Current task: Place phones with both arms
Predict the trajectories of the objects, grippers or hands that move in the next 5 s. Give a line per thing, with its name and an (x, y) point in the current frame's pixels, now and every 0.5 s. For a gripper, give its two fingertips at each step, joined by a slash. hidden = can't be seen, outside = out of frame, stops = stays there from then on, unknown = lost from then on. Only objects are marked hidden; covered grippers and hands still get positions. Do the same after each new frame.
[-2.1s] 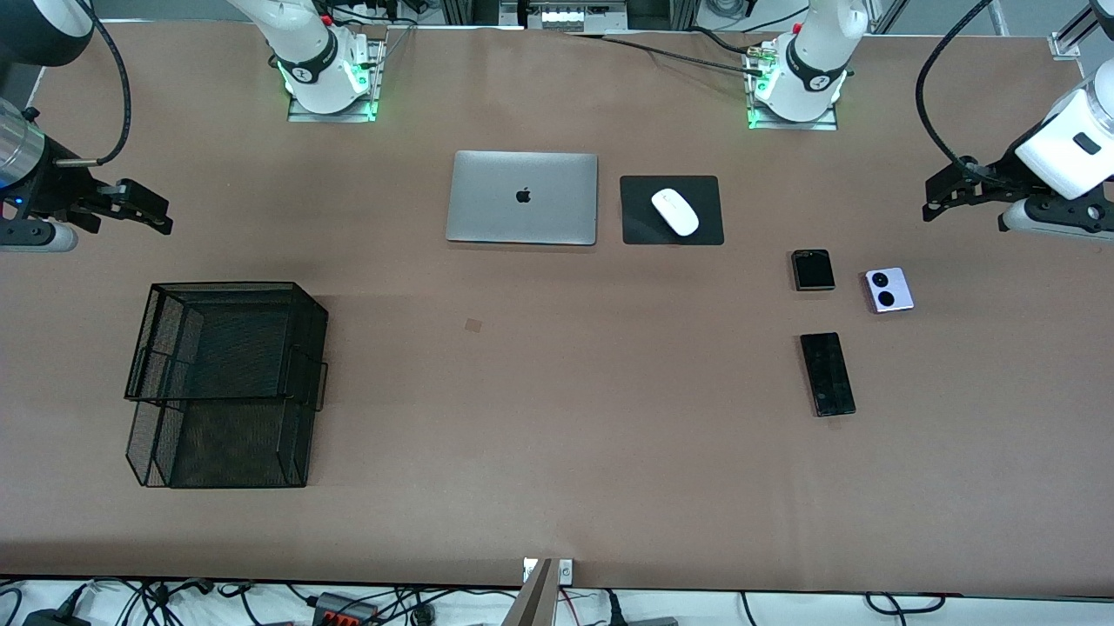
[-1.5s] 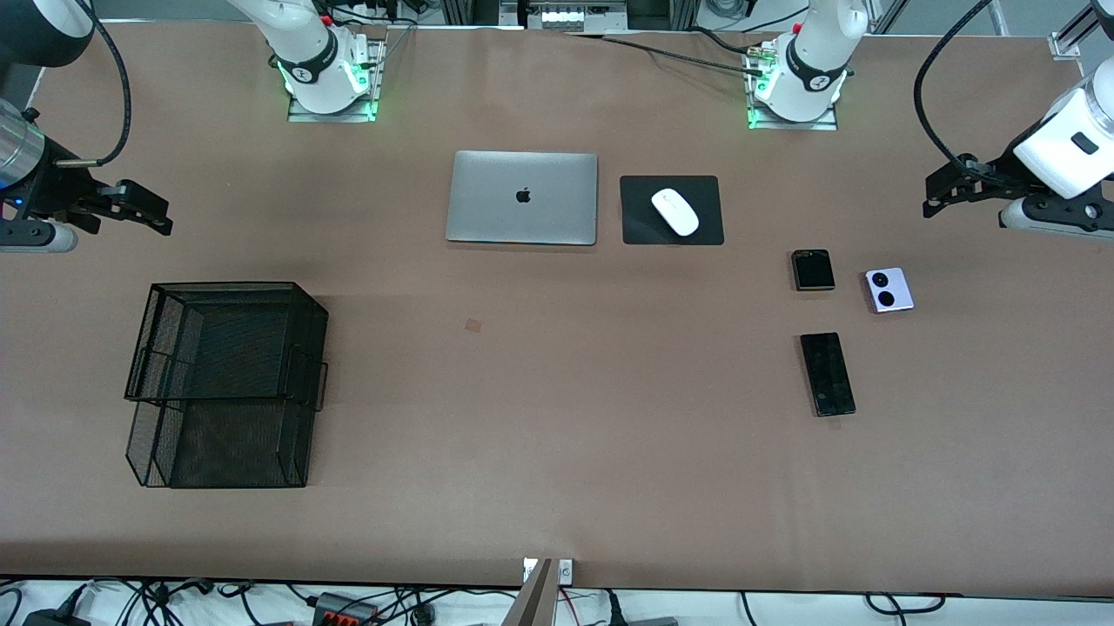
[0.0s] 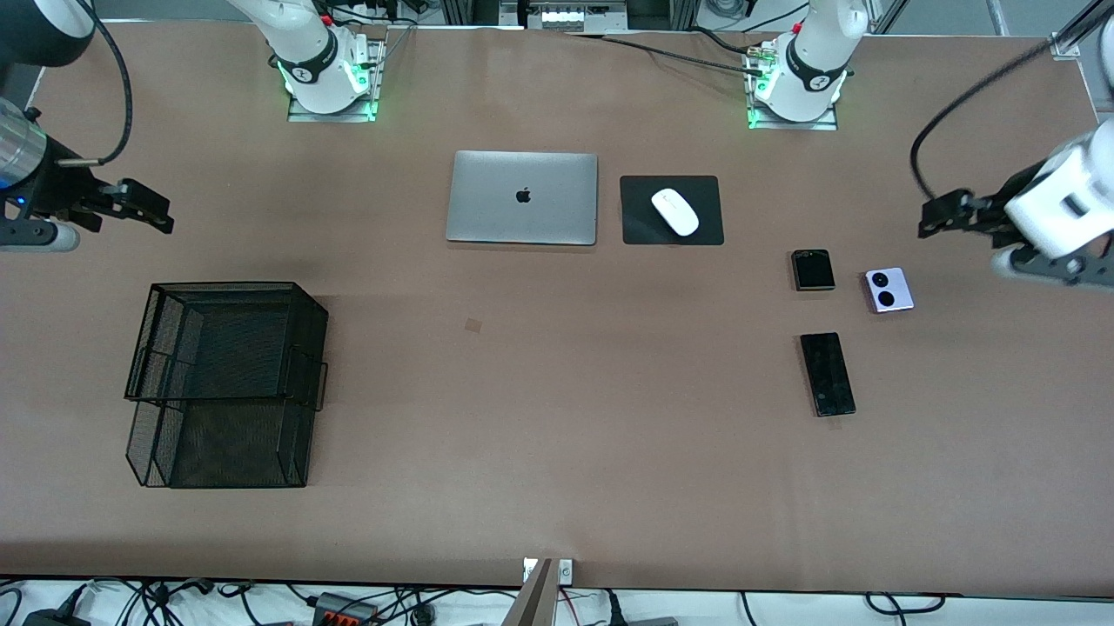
long black smartphone: (827, 374) (827, 374) (827, 374) (827, 374) (827, 374) (811, 367) (733, 348) (650, 328) (568, 308) stops
robot's left gripper: (922, 232)/(989, 242) (851, 326)/(905, 330) (826, 367)/(875, 368) (813, 377)/(858, 378) (806, 382)/(849, 383) (795, 376)/(833, 379) (651, 330)/(689, 337) (543, 305)/(579, 311) (558, 311)/(604, 317) (724, 311)/(777, 305) (794, 287)/(845, 284)
robot's right gripper: (101, 227)/(167, 229) (83, 213)/(150, 216) (86, 217)/(153, 219) (85, 218)/(152, 219) (84, 218)/(152, 220) (85, 222)/(152, 224) (91, 230)/(158, 231) (162, 259)/(225, 254) (243, 301)/(303, 289) (336, 326)/(391, 307) (471, 352)/(516, 329)

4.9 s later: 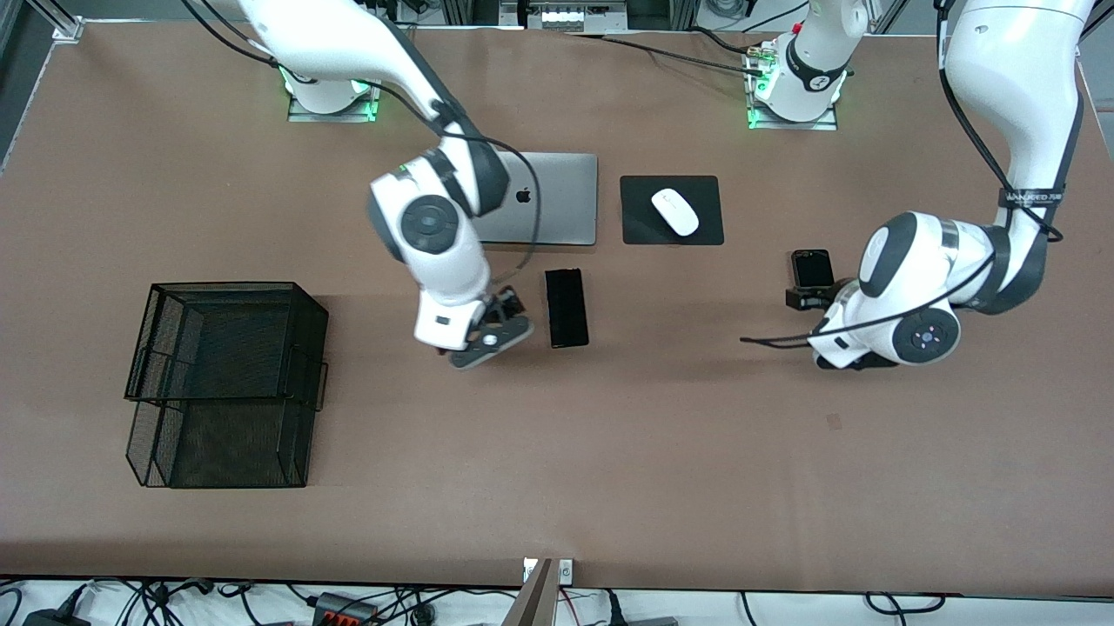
long black smartphone: (566, 308) (566, 308) (566, 308) (566, 308) (563, 308) (510, 320) (457, 332) (397, 341) (270, 327) (246, 318) (254, 333)
small black folded phone: (813, 270) (813, 270) (813, 271) (813, 273) (811, 275) (779, 283) (748, 290) (707, 297) (589, 288) (571, 300) (571, 303)
robot's left gripper: (796, 292)/(846, 290) (787, 264)/(833, 261) (786, 264)/(828, 261) (788, 271)/(826, 268) (794, 277)/(829, 276) (823, 281)/(864, 281) (811, 299)/(855, 301) (681, 298)/(720, 299) (551, 286)/(588, 288) (547, 296)/(588, 297) (628, 299)/(677, 300)
robot's right gripper: (459, 351)/(505, 327) (521, 335)/(567, 325) (540, 324)/(584, 317) (547, 315)/(591, 308) (547, 314)/(590, 307) (546, 313)/(582, 307) (523, 319)/(561, 315) (363, 342)/(406, 351) (237, 327)/(280, 335) (226, 306)/(268, 312) (229, 336)/(272, 340)

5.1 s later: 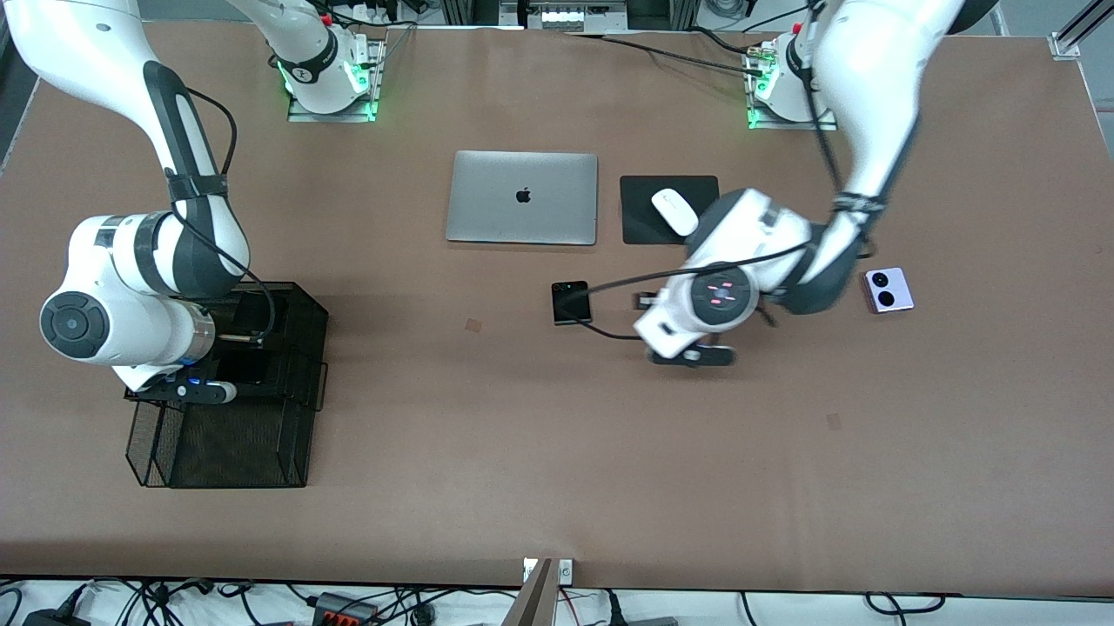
small black folded phone: (571, 303) (571, 303) (571, 303) (571, 303) (571, 303) (571, 303) (571, 303) (504, 320) (281, 342) (197, 340) (194, 339)
lilac folded phone: (889, 289) (889, 289) (889, 288) (889, 287) (889, 286) (888, 286) (886, 289) (819, 296) (651, 292) (584, 295) (571, 297)
robot's left gripper: (650, 302)/(701, 303) (781, 309)/(834, 301) (851, 301)/(899, 296) (879, 296)/(923, 292) (877, 295)/(919, 292) (870, 290)/(911, 284) (866, 292)/(902, 289) (798, 300)/(839, 299) (628, 294)/(664, 293) (546, 296)/(584, 297) (609, 306)/(655, 309)
robot's right gripper: (228, 338)/(273, 342) (259, 353)/(313, 349) (437, 339)/(486, 327) (525, 316)/(570, 310) (543, 312)/(587, 308) (546, 310)/(590, 306) (552, 312)/(589, 308) (478, 343)/(519, 344) (252, 354)/(298, 358) (165, 335)/(208, 337) (160, 351)/(213, 352)

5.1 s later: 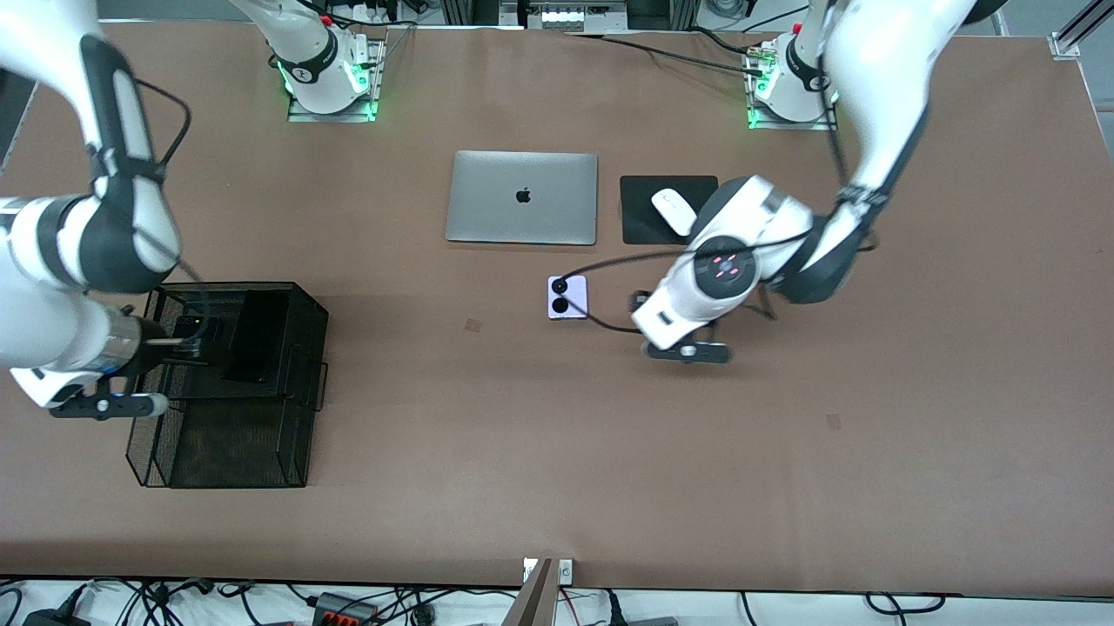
lilac folded phone: (567, 297) (567, 297) (567, 297) hidden hidden hidden hidden hidden (365, 363) (218, 407) (208, 435)
robot's left gripper: (648, 309)/(698, 312) (789, 297)/(850, 306) (890, 260)/(957, 271) (893, 255)/(959, 259) (890, 254)/(954, 255) (926, 270)/(988, 267) (917, 271)/(978, 268) (878, 253)/(940, 254) (846, 287)/(908, 290) (864, 295)/(927, 295) (892, 272)/(959, 279)
robot's right gripper: (169, 357)/(225, 357) (366, 353)/(420, 344) (486, 346)/(534, 338) (541, 317)/(586, 311) (545, 312)/(589, 304) (550, 305)/(593, 296) (547, 303)/(589, 294) (515, 318)/(555, 314) (314, 360)/(363, 370) (184, 404)/(235, 411) (198, 433)/(246, 436)

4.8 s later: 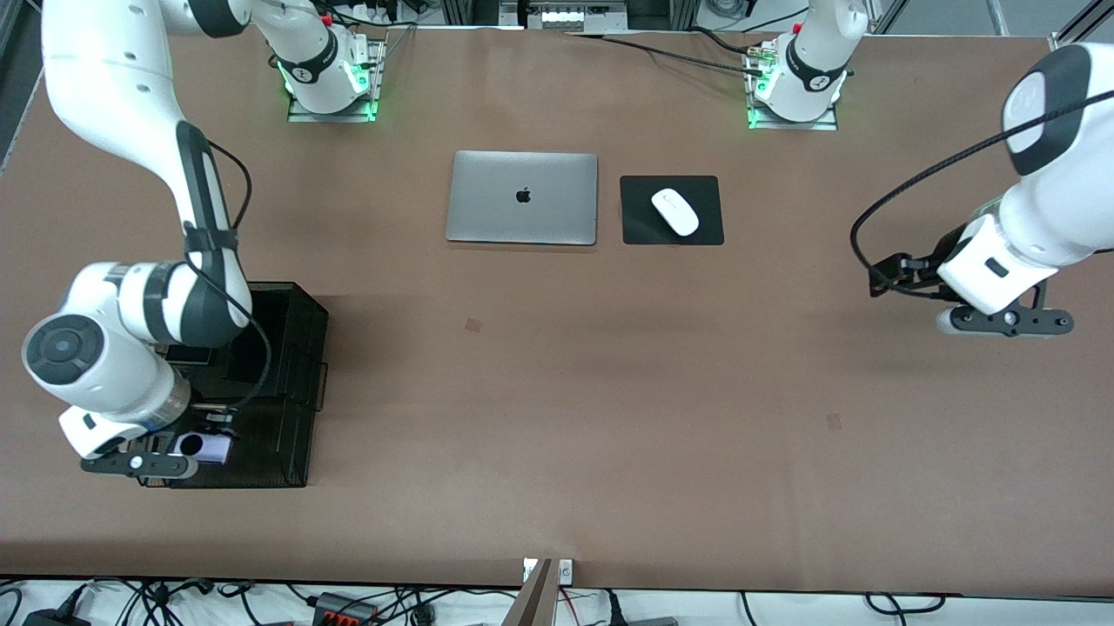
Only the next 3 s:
robot's left gripper: (874, 290)/(938, 293) (902, 247)/(975, 257) (919, 219)/(991, 227) (922, 211)/(993, 217) (935, 210)/(1006, 214) stops
robot's right gripper: (185, 432)/(235, 436) (190, 430)/(236, 434) (164, 438)/(219, 444) (115, 362)/(177, 368) (92, 284)/(156, 289) (114, 256)/(177, 257) (117, 258)/(180, 258)

